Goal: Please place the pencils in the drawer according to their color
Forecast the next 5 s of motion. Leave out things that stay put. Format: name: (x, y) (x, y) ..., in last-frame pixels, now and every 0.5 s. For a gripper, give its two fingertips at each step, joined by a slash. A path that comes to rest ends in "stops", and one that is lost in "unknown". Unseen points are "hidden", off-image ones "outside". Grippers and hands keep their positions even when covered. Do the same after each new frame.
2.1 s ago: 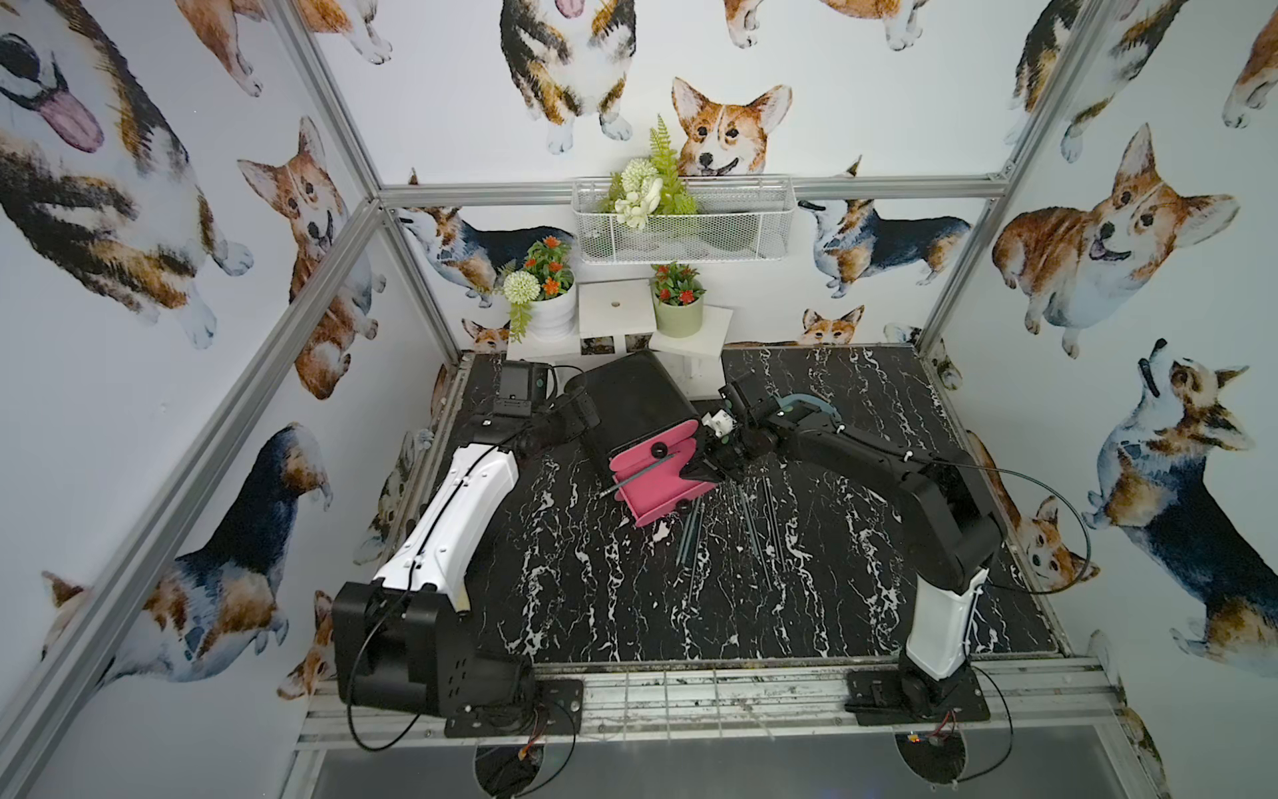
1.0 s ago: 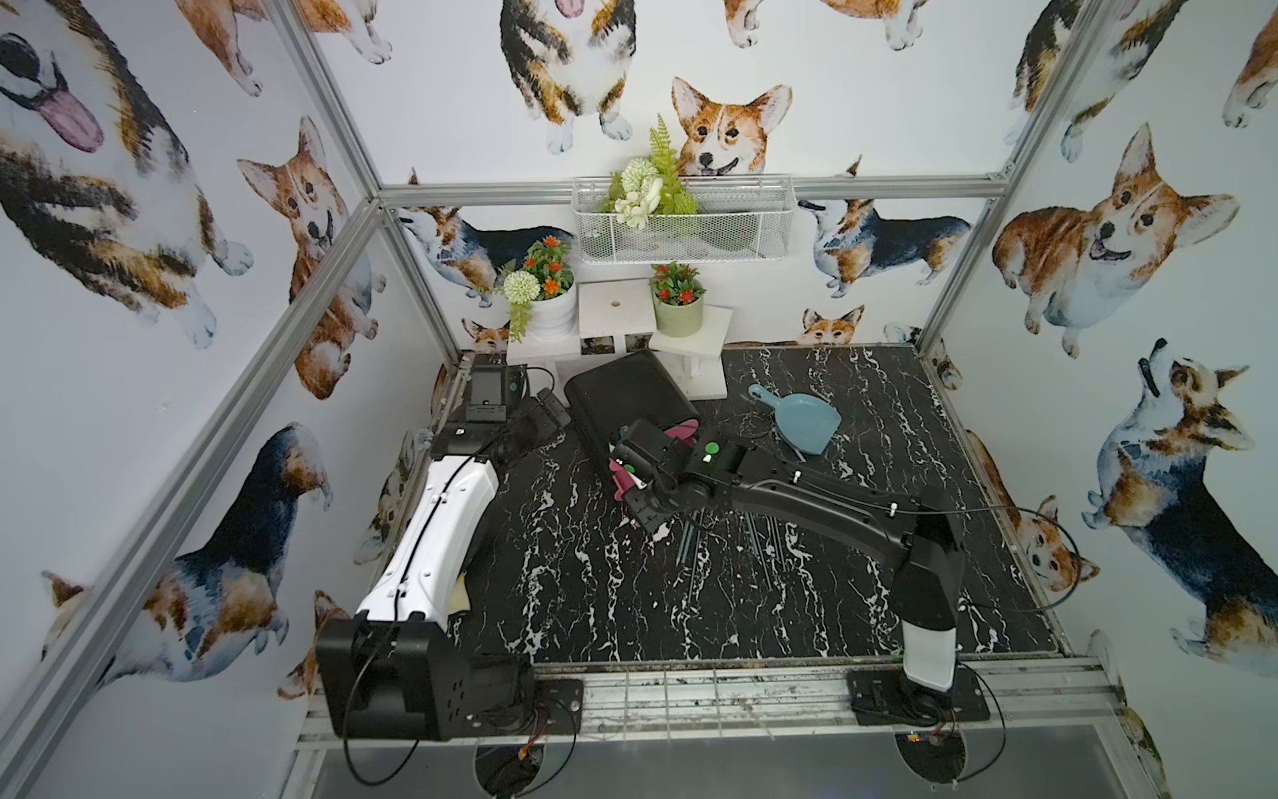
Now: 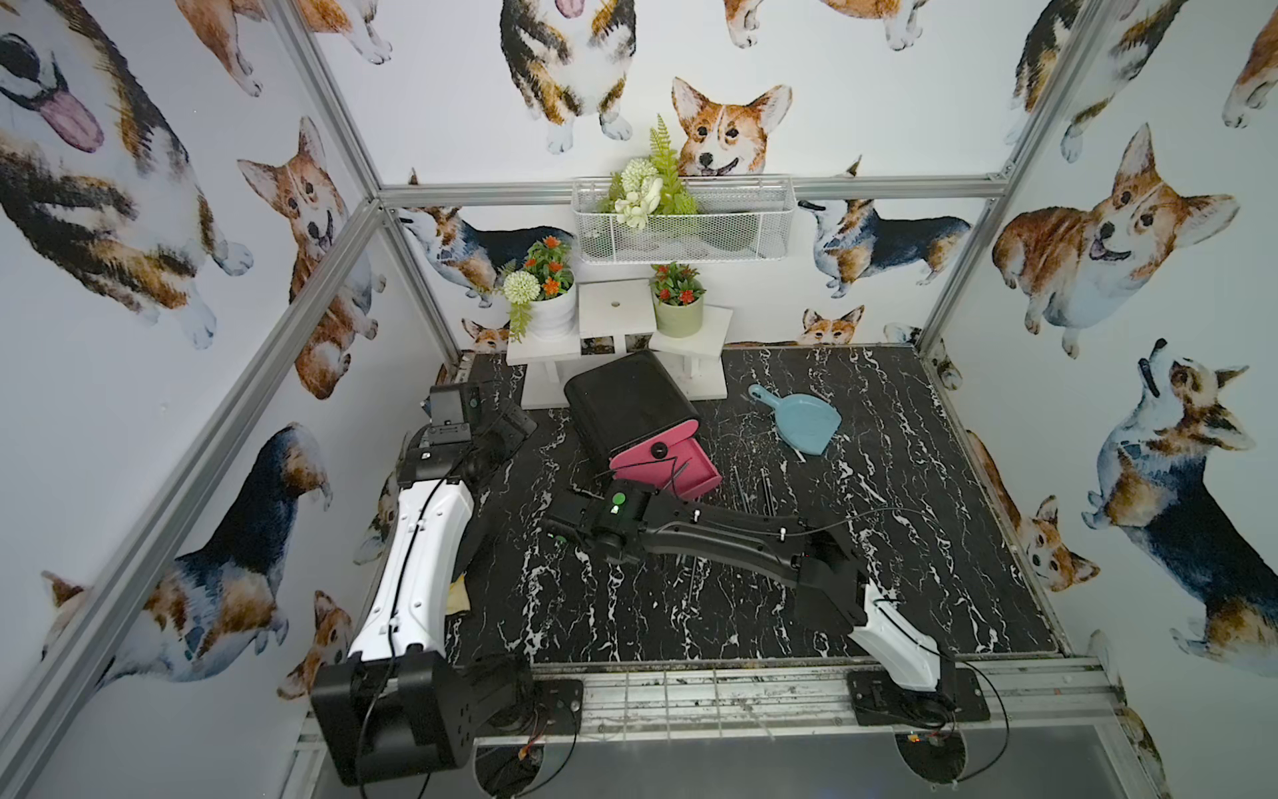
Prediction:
right gripper: (599, 551)/(615, 555) (609, 533)/(625, 537) (615, 539)/(631, 545) (624, 534)/(640, 540) (627, 529)/(642, 535) (629, 522)/(645, 528) (629, 525)/(645, 531) (630, 522)/(646, 528) (631, 519)/(647, 525) (657, 512)/(673, 514) (725, 508)/(742, 506)

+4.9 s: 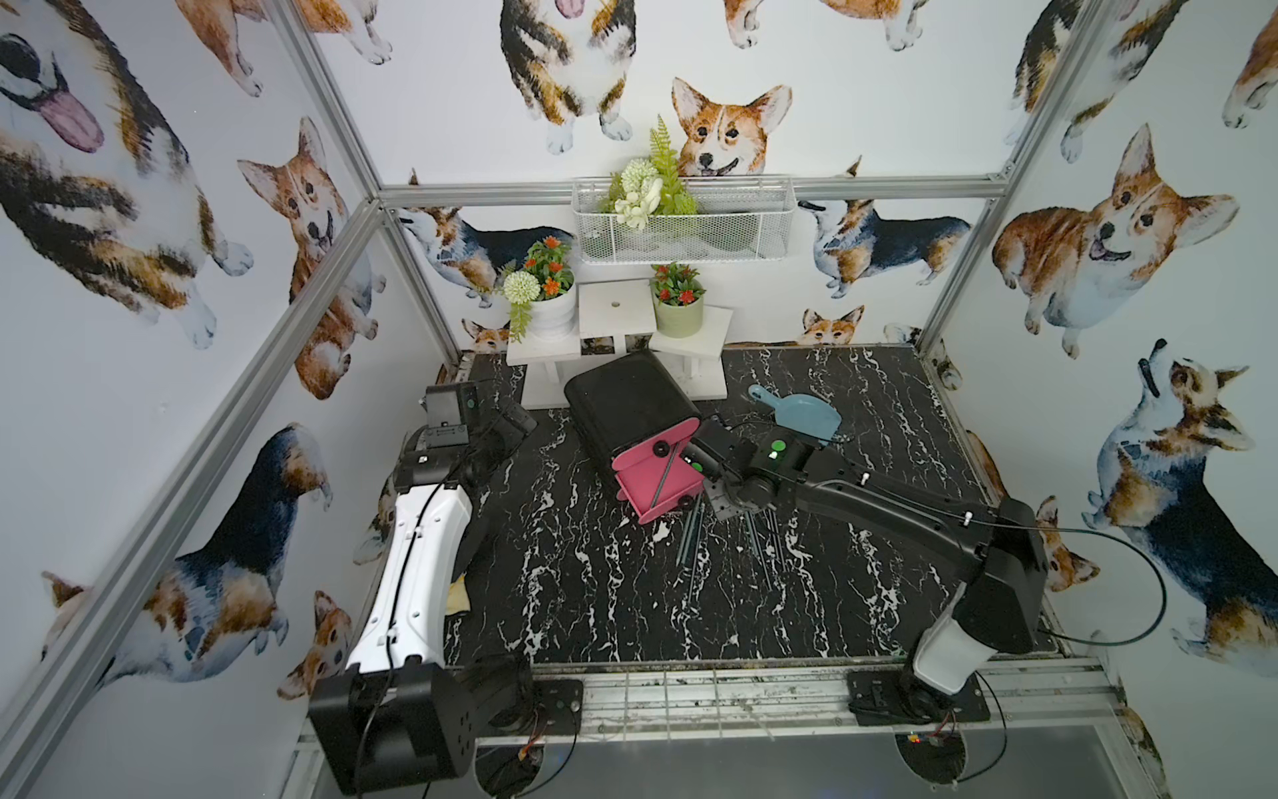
left gripper: (527, 417)/(519, 439) (527, 417)/(519, 439) (527, 417)/(519, 439) (527, 417)/(519, 439) (540, 426)/(536, 448) (563, 439)/(565, 461) (585, 453)/(593, 475) stops
right gripper: (719, 513)/(735, 509) (743, 491)/(761, 497) (737, 484)/(755, 489) (731, 476)/(749, 481) (734, 472)/(752, 477) (744, 470)/(761, 475) (753, 468)/(769, 474) (746, 501)/(764, 506) (737, 526)/(754, 530) (733, 531)/(747, 535) (731, 531)/(741, 535)

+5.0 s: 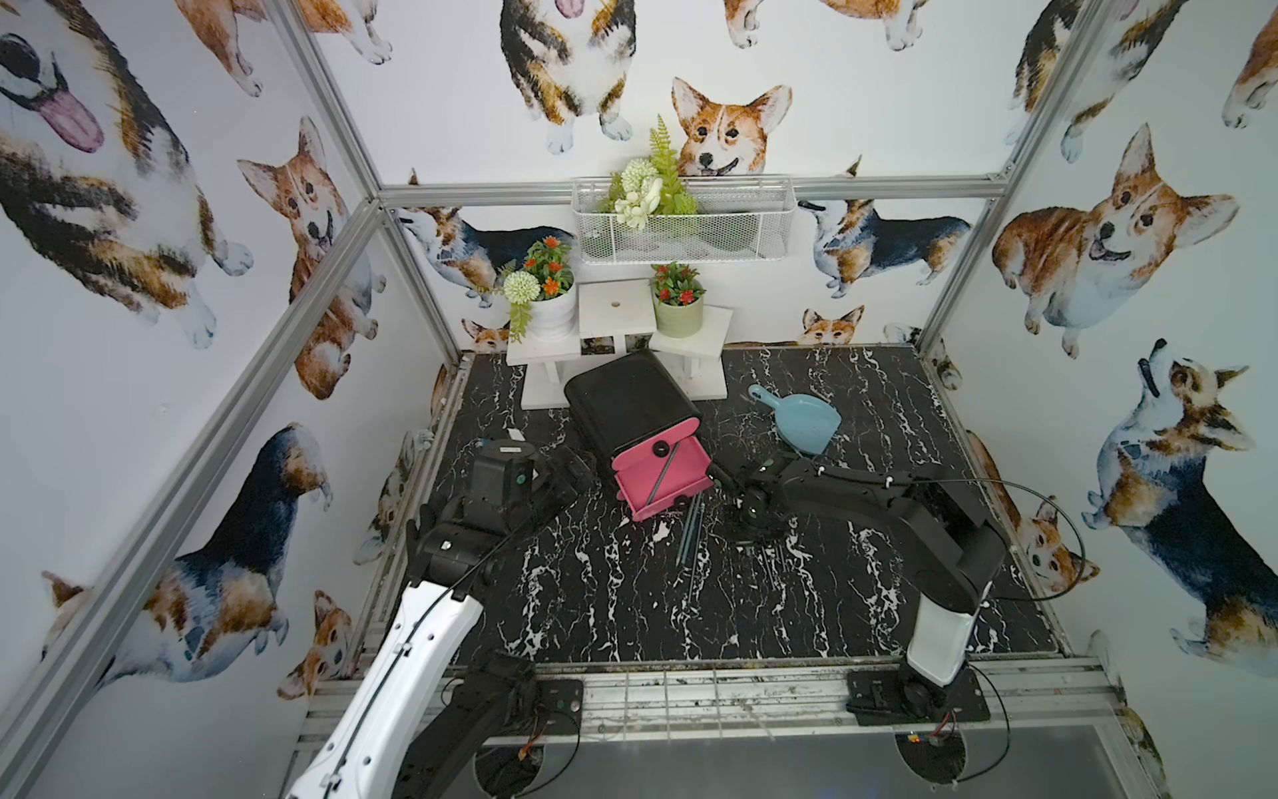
green pencil: hidden hidden hidden (689, 495) (691, 485) (687, 477) (677, 477) (668, 477) (662, 476) stops
right gripper: (731, 531)/(741, 535) (728, 530)/(734, 534) (715, 530)/(721, 534) (702, 531)/(708, 535) (695, 517)/(701, 521) (686, 501)/(692, 505) (674, 489)/(680, 494) (663, 479)/(669, 485) (658, 481)/(666, 487) (662, 487)/(673, 490) (663, 492)/(677, 494)

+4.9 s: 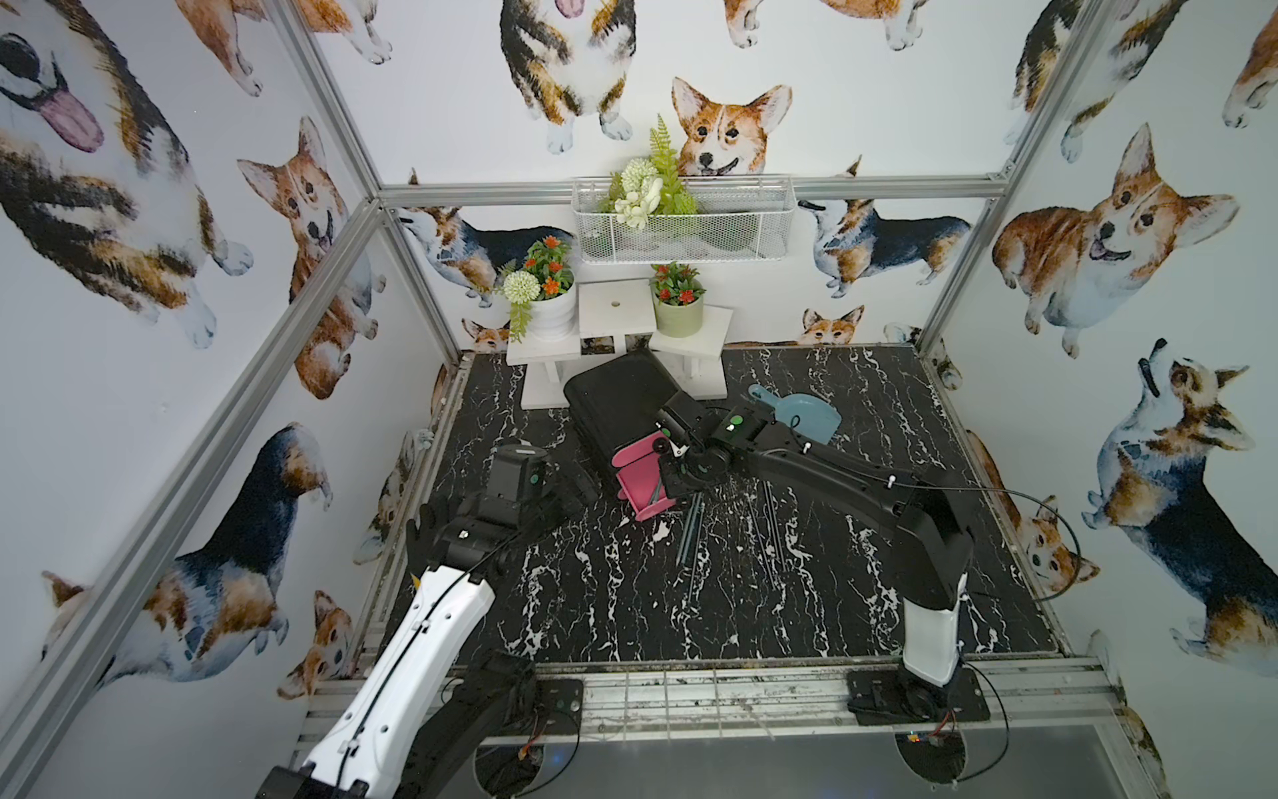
left gripper: (587, 475)/(595, 495) (586, 477)/(594, 497) (609, 495)/(615, 515) (648, 524)/(650, 544) (687, 553)/(686, 573) (712, 557)/(706, 574) (731, 555)/(721, 569) (741, 551)/(731, 565) (725, 538)/(713, 552) (723, 539)/(711, 553) (720, 551)/(707, 564)
right gripper: (665, 491)/(679, 493) (656, 494)/(672, 496) (686, 488)/(702, 493) (742, 476)/(757, 486) (798, 464)/(812, 479) (813, 463)/(827, 479) (817, 465)/(831, 481) (821, 465)/(835, 481) (830, 469)/(844, 485) stops

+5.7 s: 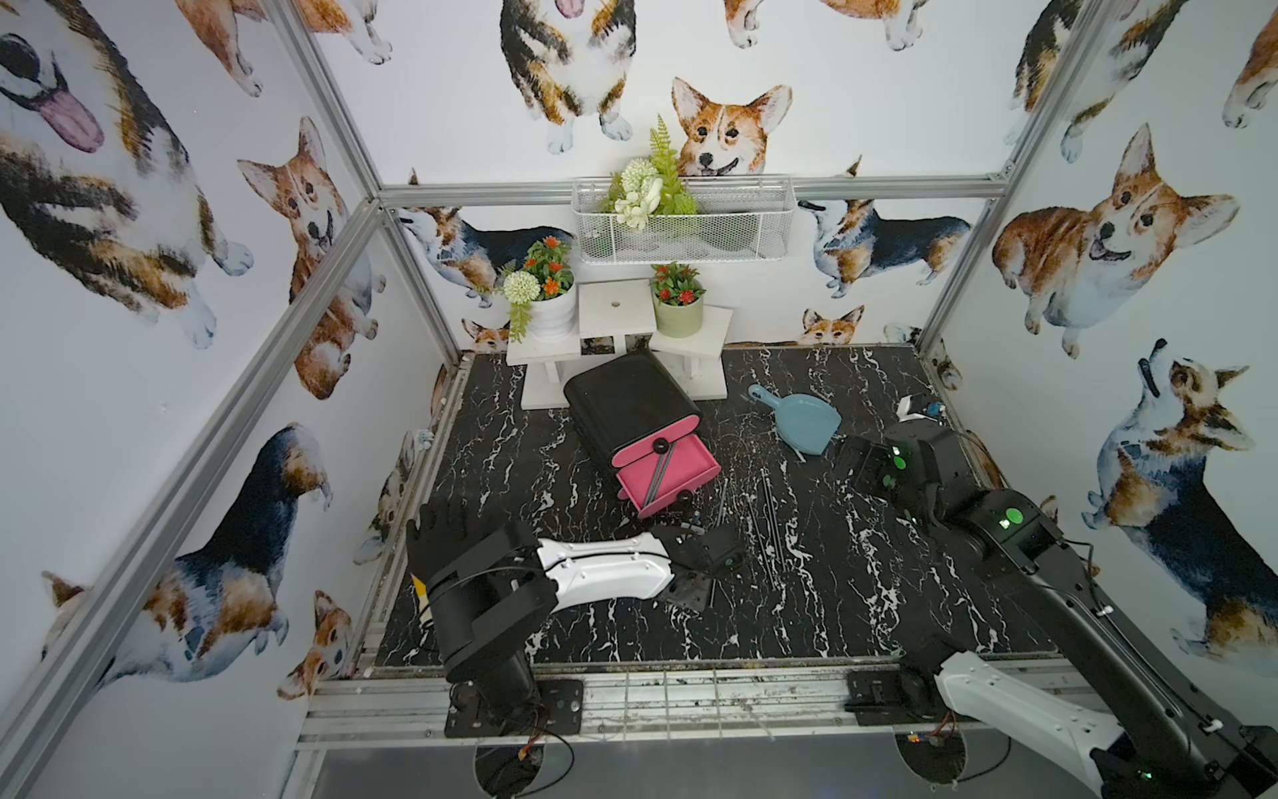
green pencil: hidden hidden hidden hidden hidden hidden hidden (659, 541) (683, 581) (701, 603) (701, 603)
left gripper: (717, 567)/(701, 579) (713, 563)/(695, 575) (705, 569)/(691, 577) (707, 569)/(696, 576) (709, 569)/(701, 575) (691, 559)/(683, 563) (647, 531)/(639, 533) (628, 523)/(611, 526) (623, 513)/(597, 517) (632, 538)/(609, 543) (677, 599)/(660, 612)
right gripper: (841, 467)/(855, 483) (839, 467)/(853, 483) (839, 467)/(853, 483) (839, 467)/(853, 483) (839, 467)/(853, 483) (841, 467)/(855, 483) (839, 467)/(853, 483) (837, 469)/(851, 485) (824, 478)/(836, 495) (790, 513)/(799, 534) (808, 510)/(820, 530)

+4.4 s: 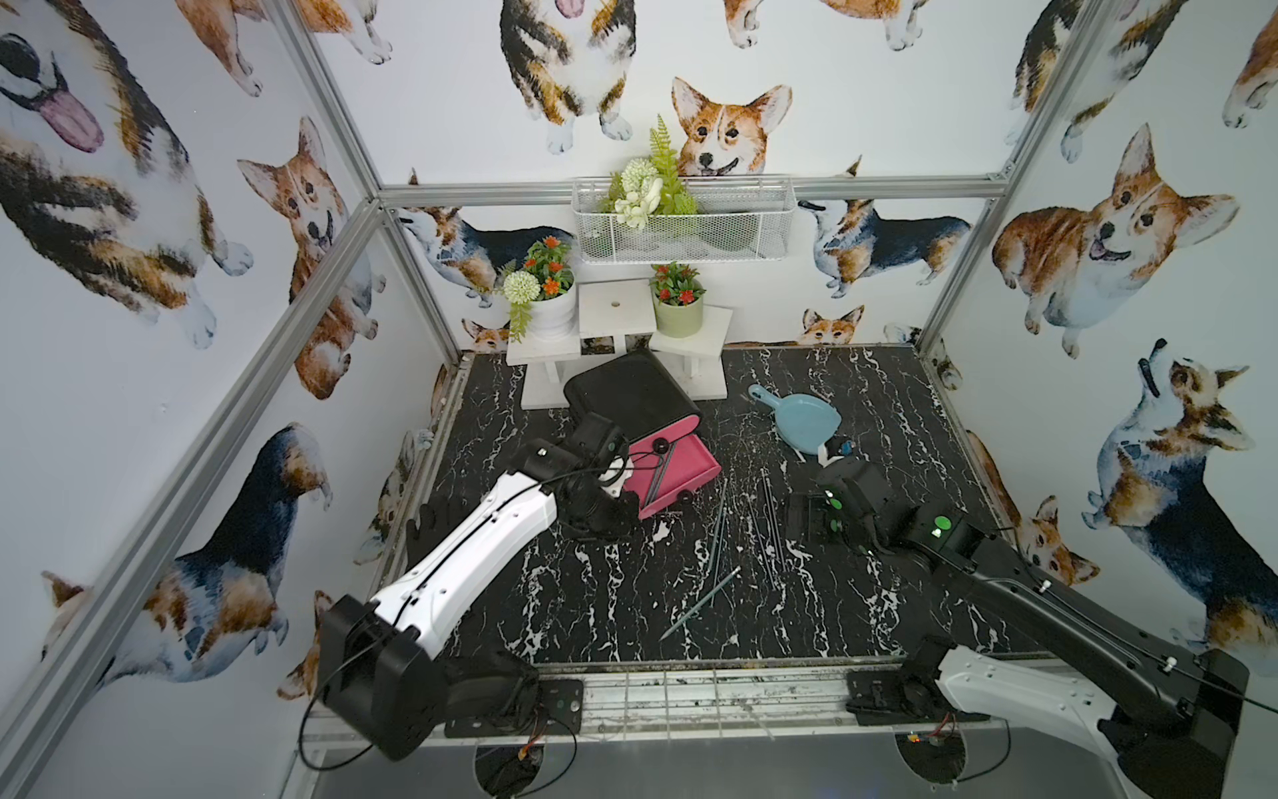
green pencil: (701, 603) (701, 603) hidden hidden hidden (669, 535) (650, 521) (644, 508) (648, 501) (647, 496) (640, 492)
left gripper: (623, 525)/(599, 529) (668, 587)/(650, 598) (713, 603)/(695, 617) (713, 596)/(698, 608) (708, 593)/(699, 601) (684, 549)/(676, 554) (654, 514)/(646, 518) (648, 501)/(640, 506) (652, 494)/(644, 500) (654, 489)/(645, 494) (652, 485)/(641, 488)
right gripper: (787, 513)/(795, 535) (805, 510)/(816, 531) (815, 509)/(827, 529) (822, 508)/(834, 528) (829, 505)/(841, 525) (831, 502)/(843, 522) stops

